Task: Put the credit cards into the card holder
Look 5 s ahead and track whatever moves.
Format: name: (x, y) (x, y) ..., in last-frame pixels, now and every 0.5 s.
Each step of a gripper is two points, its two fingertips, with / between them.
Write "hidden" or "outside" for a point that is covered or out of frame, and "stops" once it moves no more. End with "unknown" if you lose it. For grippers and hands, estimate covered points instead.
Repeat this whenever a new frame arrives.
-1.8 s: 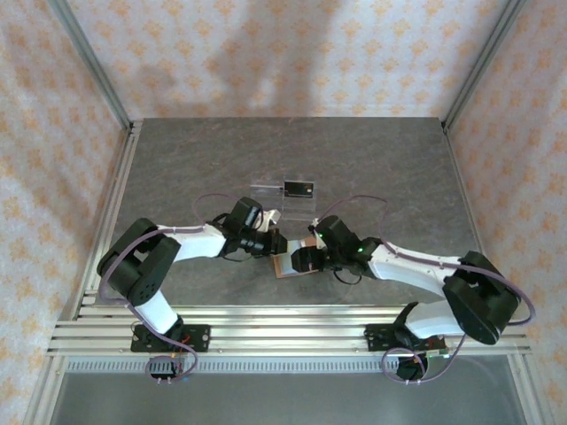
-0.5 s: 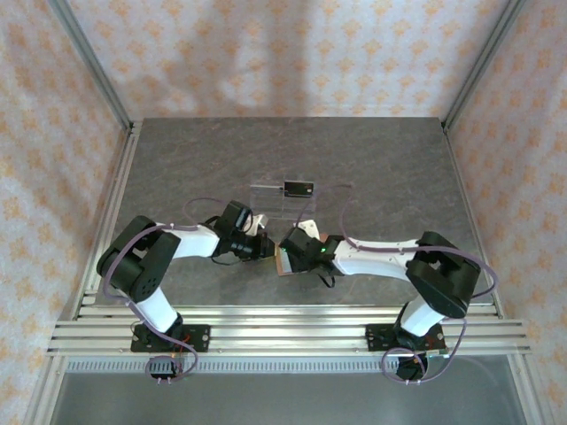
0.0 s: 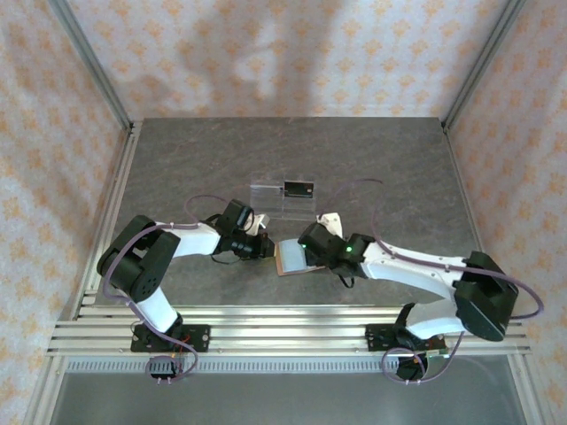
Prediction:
yellow credit card: (269, 251) (269, 251) (269, 251) (268, 252) (268, 252) (268, 252) (270, 250) (277, 244) (281, 243) stops
robot's left gripper: (273, 254)/(275, 253) (273, 254)/(275, 254) (273, 254)/(275, 254) (272, 255)/(274, 255) (272, 256)/(274, 256) (273, 256)/(275, 256) (273, 255)/(275, 255) (283, 245)/(285, 245) (288, 246)/(291, 245) stops
robot's right gripper: (314, 249)/(341, 245) (288, 263)/(312, 253) (296, 262)/(317, 255) (318, 247)/(343, 246) (283, 262)/(308, 251) (288, 263)/(306, 256) (291, 262)/(305, 258) (296, 260)/(308, 259) (291, 260)/(301, 261) (301, 256)/(314, 258) (308, 255)/(332, 254)

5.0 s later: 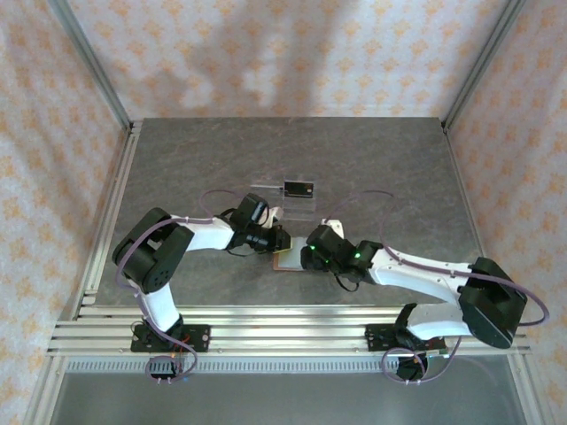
yellow credit card: (283, 245) (283, 245) (283, 244) (285, 244) (281, 243) (275, 242) stops
robot's right gripper: (308, 255)/(333, 254) (295, 261)/(317, 256) (302, 261)/(311, 260) (319, 257)/(329, 257) (299, 255)/(318, 251) (300, 259)/(308, 257) (302, 260)/(308, 259) (296, 256)/(323, 250) (298, 254)/(318, 248) (317, 237)/(344, 236) (286, 257)/(311, 249)

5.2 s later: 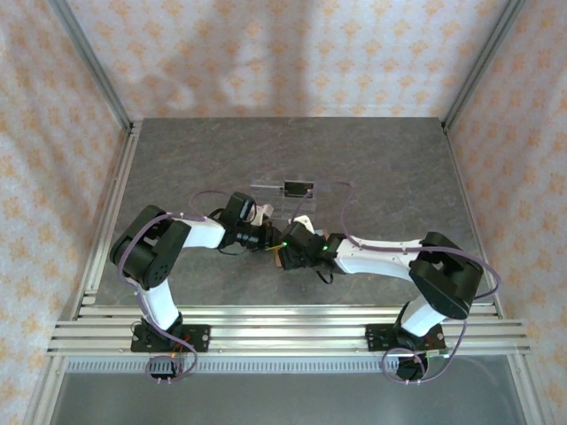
robot's right gripper: (288, 254)/(313, 246) (302, 243)/(328, 238) (286, 253)/(314, 243) (307, 239)/(338, 233) (327, 240)/(360, 239) (287, 248)/(318, 240) (278, 254)/(296, 251) (280, 256)/(300, 252) (297, 253)/(312, 250) (300, 250)/(308, 249) (297, 251)/(317, 247)

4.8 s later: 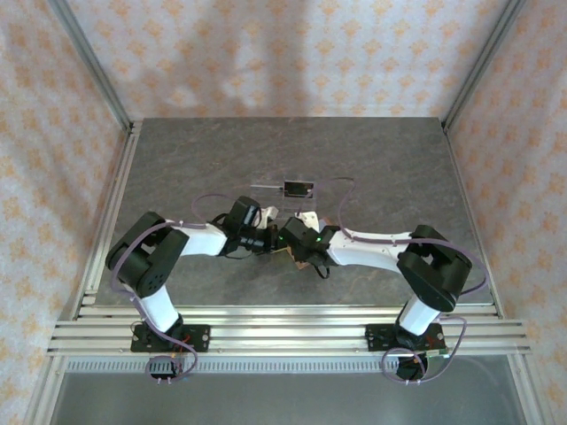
robot's right gripper: (302, 247)/(313, 245) (299, 248)/(323, 241) (303, 253)/(323, 242) (300, 255)/(322, 243) (301, 253)/(323, 243) (307, 249)/(324, 242) (309, 234)/(330, 227) (301, 253)/(323, 242) (315, 241)/(341, 230) (313, 236)/(343, 226) (310, 255)/(326, 246)

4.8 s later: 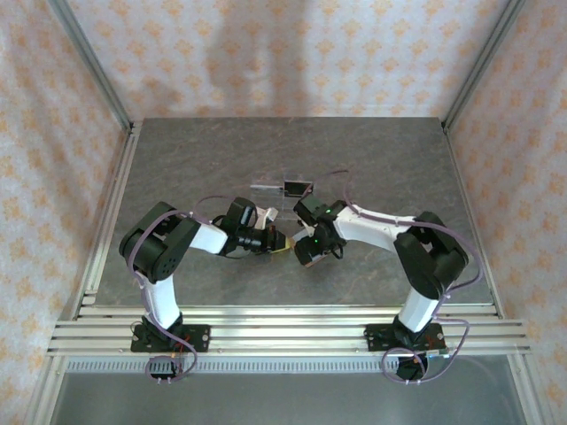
brown card holder with clear sleeves: (316, 242) (310, 245) (303, 249) (300, 250) (300, 250) (299, 250) (299, 250) (303, 248) (309, 245) (313, 243) (314, 243)
robot's left gripper: (288, 246)/(289, 245) (288, 246)/(289, 245) (280, 246)/(282, 245) (275, 244)/(279, 243) (286, 237)/(291, 235) (288, 238)/(290, 237) (286, 242)/(288, 241) (286, 242)/(288, 241) (285, 244)/(287, 243) (285, 244)/(287, 243) (290, 238)/(292, 238)
robot's right gripper: (306, 257)/(329, 245) (307, 255)/(319, 249) (292, 261)/(303, 258) (287, 261)/(299, 260) (285, 261)/(298, 259) (287, 254)/(306, 252) (294, 253)/(313, 253) (291, 254)/(312, 254) (303, 247)/(327, 248) (333, 236)/(360, 241) (326, 229)/(352, 230)

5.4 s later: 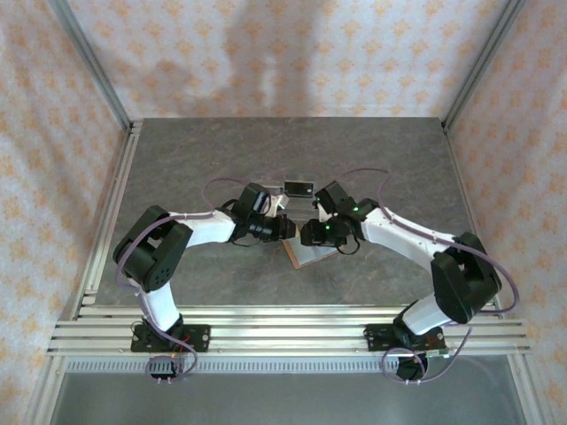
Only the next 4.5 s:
brown card holder with clear sleeves: (314, 243) (313, 245) (313, 253) (313, 262) (313, 262) (311, 263) stops
yellow credit card: (289, 233) (282, 244) (278, 243) (274, 245) (273, 247) (276, 249) (279, 250) (283, 251) stops
robot's left gripper: (296, 234)/(298, 234) (287, 246)/(291, 245) (281, 244)/(285, 243) (279, 245)/(283, 244) (278, 250)/(281, 249) (275, 250)/(278, 250) (277, 250)/(279, 250) (291, 253)/(292, 252) (296, 254)/(296, 253) (295, 253)/(295, 253)
robot's right gripper: (305, 240)/(318, 241) (314, 234)/(325, 236) (310, 257)/(325, 260) (304, 248)/(321, 249) (288, 257)/(309, 255) (294, 262)/(309, 260) (297, 262)/(308, 260) (301, 262)/(309, 262) (306, 261)/(317, 261) (336, 255)/(356, 257)

